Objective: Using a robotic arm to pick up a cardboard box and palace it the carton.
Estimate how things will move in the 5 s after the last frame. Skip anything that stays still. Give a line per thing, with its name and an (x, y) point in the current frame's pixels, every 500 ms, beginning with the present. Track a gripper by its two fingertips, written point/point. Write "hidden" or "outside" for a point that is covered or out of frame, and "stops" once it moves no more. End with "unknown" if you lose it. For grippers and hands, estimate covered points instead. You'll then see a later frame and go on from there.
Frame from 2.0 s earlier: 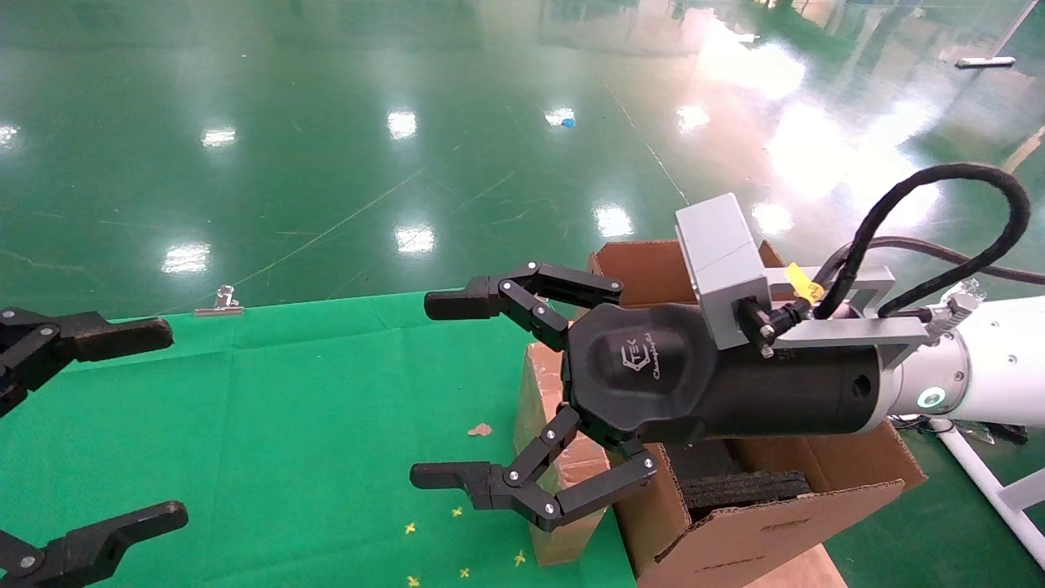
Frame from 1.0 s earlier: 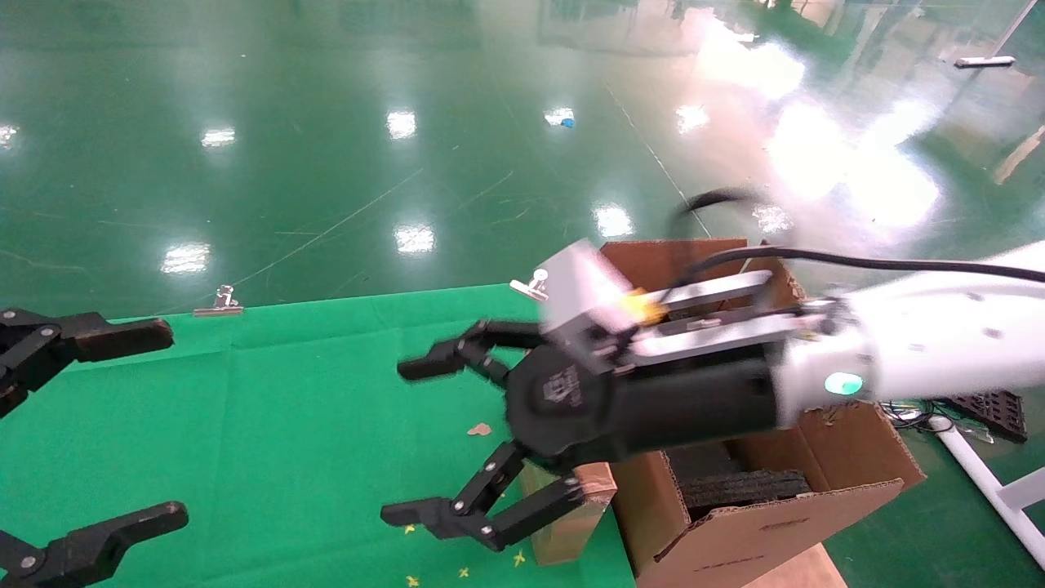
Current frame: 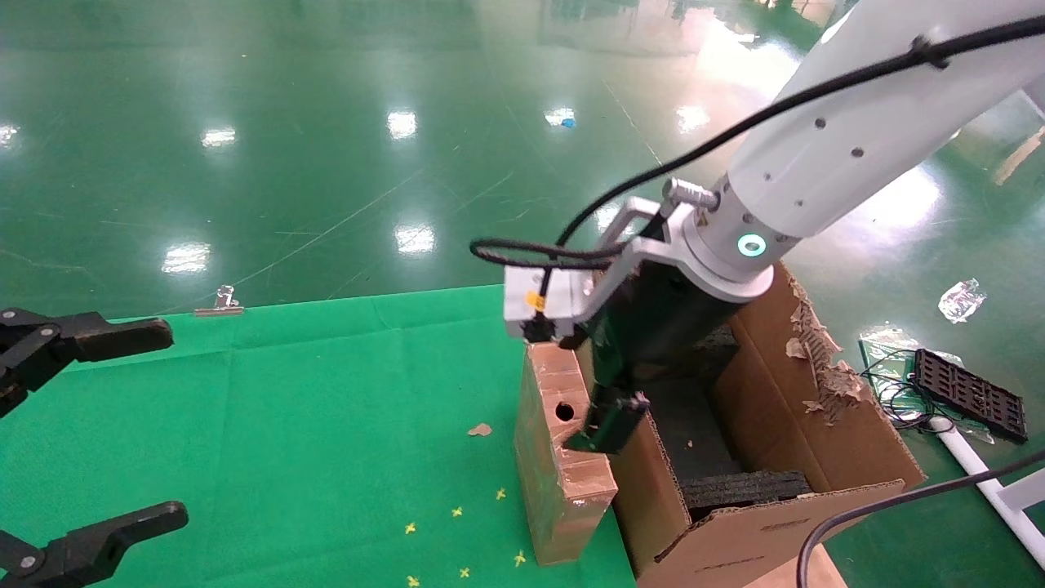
small taped cardboard box: (563, 451) (563, 451) (563, 451) (564, 451) (566, 451) (572, 451) (630, 417) (721, 359) (813, 302) (810, 359) (800, 384)
robot's right gripper: (541, 449)/(537, 370) (556, 469)/(557, 393) (532, 426)/(570, 375) (520, 430)/(576, 405) (532, 450)/(586, 424) (544, 458)/(584, 438) (535, 364)/(553, 356) (676, 189)/(688, 185) (791, 297)/(804, 295) (806, 358)/(818, 356) (801, 387)/(813, 385)

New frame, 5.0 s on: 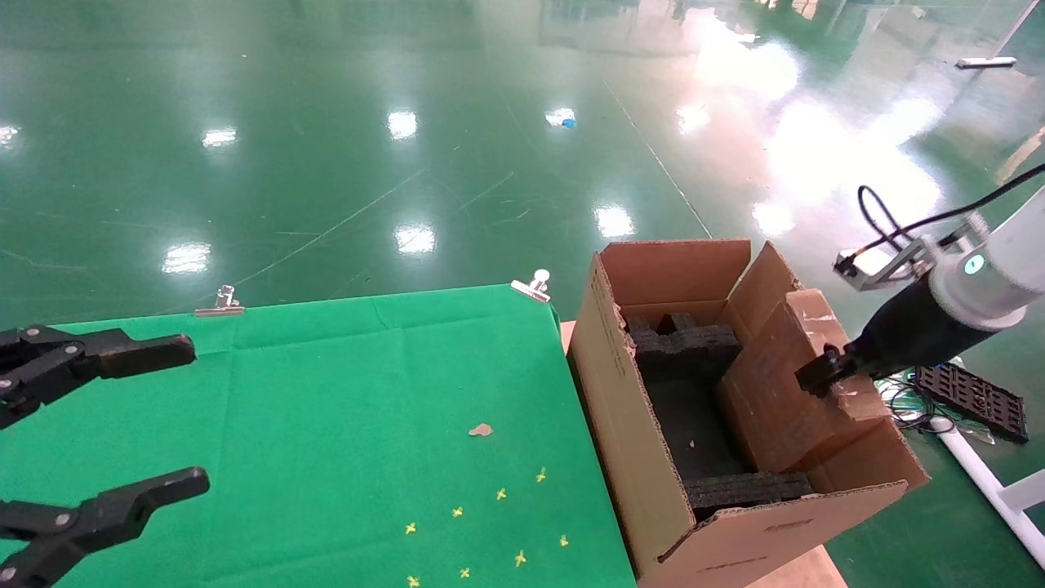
small taped cardboard box: (800, 384) (778, 399) (757, 408) (756, 413) (742, 419) stops
robot's right gripper: (801, 387)/(813, 385) (773, 407)/(782, 405) (747, 424)/(755, 422) (751, 425)/(764, 422) (742, 391)/(771, 383) (739, 252)/(787, 235) (713, 207)/(762, 187) (585, 270)/(622, 245) (479, 319)/(511, 280) (416, 361)/(441, 291) (398, 441)/(413, 311)

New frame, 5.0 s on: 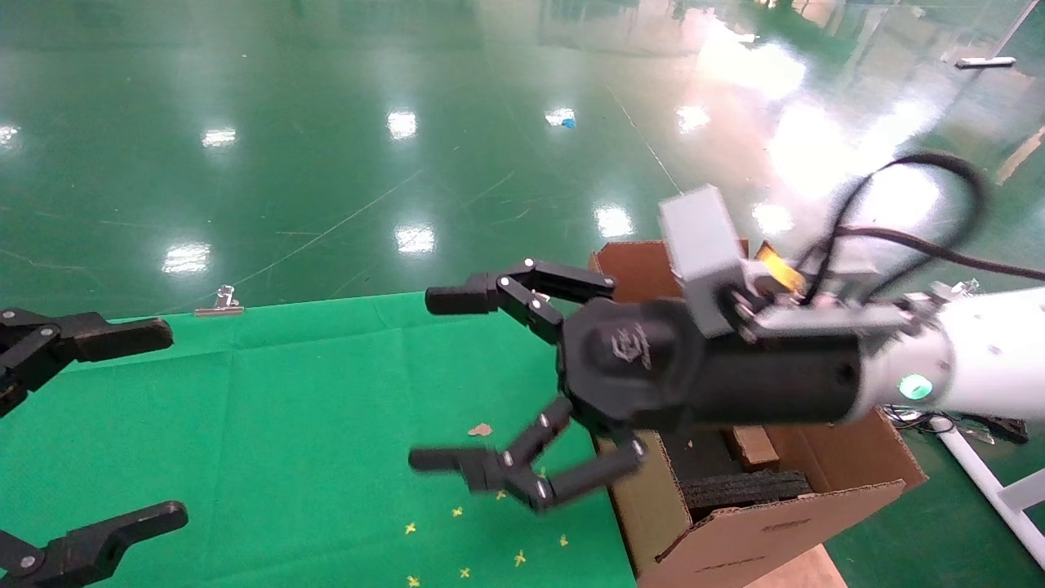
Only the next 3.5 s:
robot's right gripper: (398, 441)/(413, 311) (400, 474)/(411, 323) (400, 464)/(411, 319) stops

